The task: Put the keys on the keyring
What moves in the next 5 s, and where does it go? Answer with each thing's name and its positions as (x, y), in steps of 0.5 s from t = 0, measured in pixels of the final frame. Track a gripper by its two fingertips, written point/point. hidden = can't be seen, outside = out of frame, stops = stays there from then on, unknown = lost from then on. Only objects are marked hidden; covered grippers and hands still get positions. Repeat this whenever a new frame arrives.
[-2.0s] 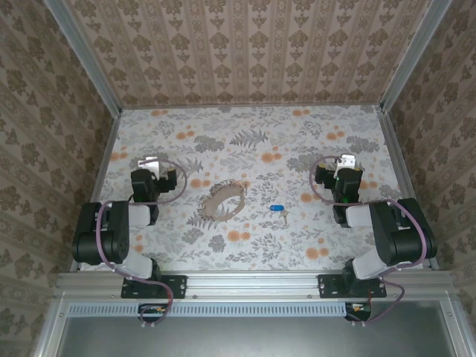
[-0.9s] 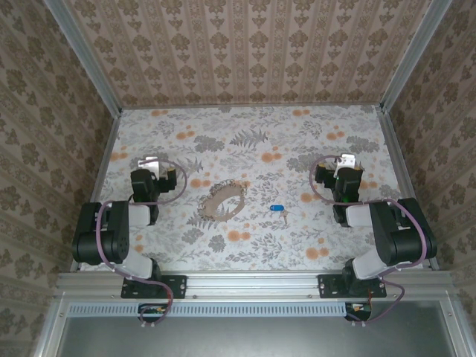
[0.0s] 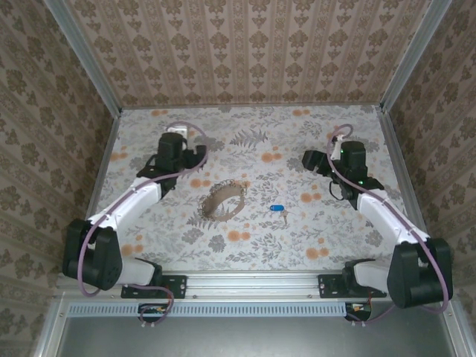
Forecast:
metal oval plate with keyrings: (222, 201) (222, 201) (222, 201) (222, 201) (222, 201) (222, 201) (222, 201) (222, 201) (222, 201) (222, 200) (234, 184)
robot's left gripper: (174, 149)/(199, 149) (200, 163)/(222, 162) (202, 176)/(221, 171) (223, 182)/(240, 185) (235, 191)/(243, 195) (236, 193)/(245, 196) (240, 192)/(247, 195) (240, 194)/(246, 197) (243, 193)/(245, 195) (240, 188)/(240, 188) (242, 169)/(242, 169)
robot's right gripper: (306, 155)/(326, 160) (266, 183)/(278, 184) (249, 190)/(257, 189) (255, 187)/(265, 187) (282, 186)/(294, 189) (283, 188)/(295, 192) (283, 188)/(295, 192) (283, 188)/(295, 191) (283, 187)/(294, 190) (284, 186)/(295, 190) (278, 170)/(287, 174)

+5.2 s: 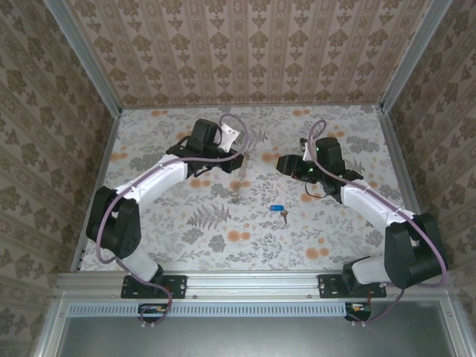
metal oval plate with keyrings: (240, 176) (256, 157) (257, 162) (256, 166) (255, 167) (255, 167) (257, 163) (258, 157) stops
robot's left gripper: (244, 160)/(244, 160) (253, 151)/(253, 151) (256, 148)/(256, 148) (257, 145)/(257, 145) (258, 145)/(258, 145) (258, 145)/(258, 145) (236, 129)/(239, 133) (252, 135)/(254, 138) (254, 130)/(255, 134) (259, 134)/(260, 137) (261, 136)/(261, 138)
robot's right gripper: (276, 164)/(284, 167) (270, 143)/(274, 144) (263, 140)/(266, 140) (261, 141)/(263, 141) (260, 143)/(261, 143) (260, 144)/(260, 144) (264, 143)/(264, 143) (265, 136)/(265, 136) stops

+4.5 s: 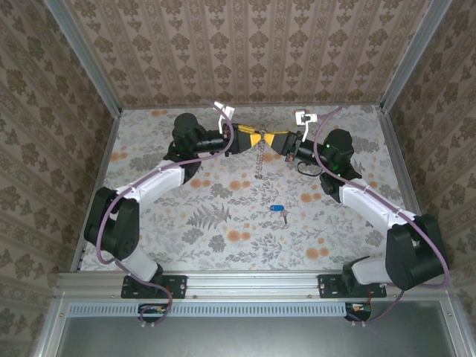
metal oval plate with keyrings: (260, 154) (260, 156) (260, 158) (260, 159) (261, 159) (260, 161) (263, 159) (245, 160) (239, 169) (234, 169) (229, 169)
robot's left gripper: (259, 134)/(260, 137) (261, 136)/(261, 138) (262, 135)/(262, 137) (259, 134)/(260, 136) (261, 136)/(262, 138) (262, 137)/(263, 138) (262, 139)/(262, 139) (244, 144)/(244, 144) (236, 153)/(236, 153) (228, 150)/(228, 150) (222, 151)/(222, 151)
robot's right gripper: (265, 135)/(265, 135) (265, 136)/(265, 136) (265, 136)/(266, 136) (266, 136)/(266, 136) (266, 136)/(266, 136) (266, 136)/(266, 136) (269, 137)/(274, 136) (289, 164)/(299, 169) (288, 206)/(298, 208) (283, 209)/(292, 208) (280, 212)/(287, 210)

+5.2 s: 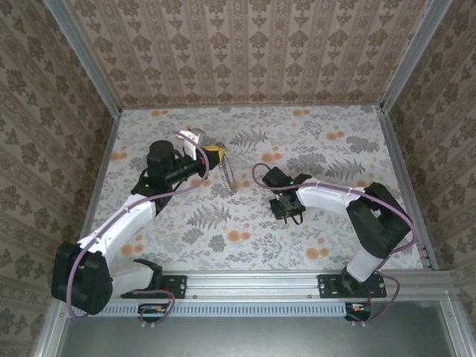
metal oval plate with keyrings: (227, 169) (228, 167) (229, 166) (229, 169) (231, 168) (243, 173) (255, 177) (264, 180) (268, 180) stops
key with blue tag: (280, 212) (281, 212) (281, 212) (279, 209) (274, 201) (275, 188) (277, 176) (277, 168) stops
robot's left gripper: (222, 150)/(222, 150) (222, 149)/(222, 149) (222, 149)/(222, 149) (223, 150)/(223, 150) (224, 150)/(224, 150) (237, 157)/(237, 157) (253, 163)/(253, 163) (266, 160)/(266, 160) (268, 160)/(268, 160) (270, 162)/(270, 162) (272, 163)/(272, 163)
robot's right gripper: (280, 213)/(287, 211) (278, 211)/(285, 209) (281, 210)/(284, 209) (280, 207)/(281, 206) (275, 205)/(276, 205) (276, 180)/(276, 180) (282, 163)/(282, 163) (281, 163)/(282, 163) (280, 165)/(280, 164) stops

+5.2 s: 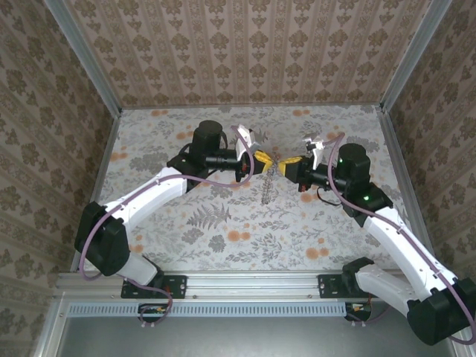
metal oval plate with keyrings: (269, 179) (271, 183) (271, 181) (269, 181) (269, 182) (272, 183) (269, 179) (264, 169) (263, 161) stops
key with blue tag: (275, 169) (276, 168) (276, 167) (276, 167) (277, 168) (277, 167) (273, 166) (267, 158) (266, 151) stops
robot's left gripper: (271, 163)/(271, 163) (271, 165)/(271, 165) (272, 164)/(272, 164) (272, 164)/(272, 164) (272, 164)/(272, 164) (274, 161)/(274, 161) (272, 160)/(272, 160) (262, 147)/(262, 147) (261, 142)/(261, 142) stops
robot's right gripper: (280, 164)/(280, 164) (279, 163)/(280, 163) (278, 163)/(278, 163) (278, 162)/(278, 162) (279, 161)/(280, 161) (281, 164)/(281, 164) (284, 163)/(289, 160) (275, 151)/(282, 148) (271, 145)/(276, 143) (268, 143)/(270, 142) (268, 144)/(268, 143)

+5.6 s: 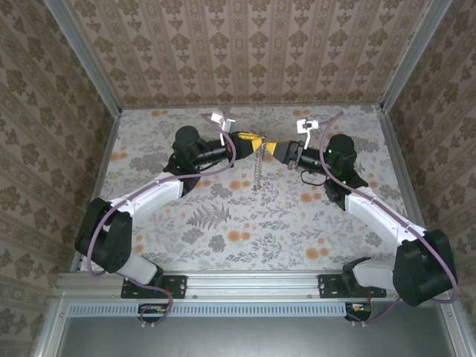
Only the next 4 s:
metal oval plate with keyrings: (260, 161) (259, 159) (261, 155) (262, 158) (261, 158) (260, 158) (258, 158) (253, 155) (253, 147)
key with blue tag: (264, 150) (263, 147) (263, 144) (265, 145) (264, 145) (264, 144) (264, 145) (262, 146) (261, 141)
robot's left gripper: (260, 140)/(260, 140) (258, 136)/(258, 136) (258, 135)/(258, 135) (259, 136)/(259, 136) (259, 136)/(259, 136) (259, 135)/(259, 135) (259, 135)/(259, 135) (252, 130)/(254, 132) (230, 114)/(232, 116)
robot's right gripper: (267, 146)/(267, 145) (274, 137)/(279, 136) (265, 128)/(267, 128) (263, 129)/(265, 129) (263, 131)/(265, 131) (263, 133)/(265, 133) (262, 135)/(263, 135) (263, 135)/(263, 135) (258, 131)/(258, 131)

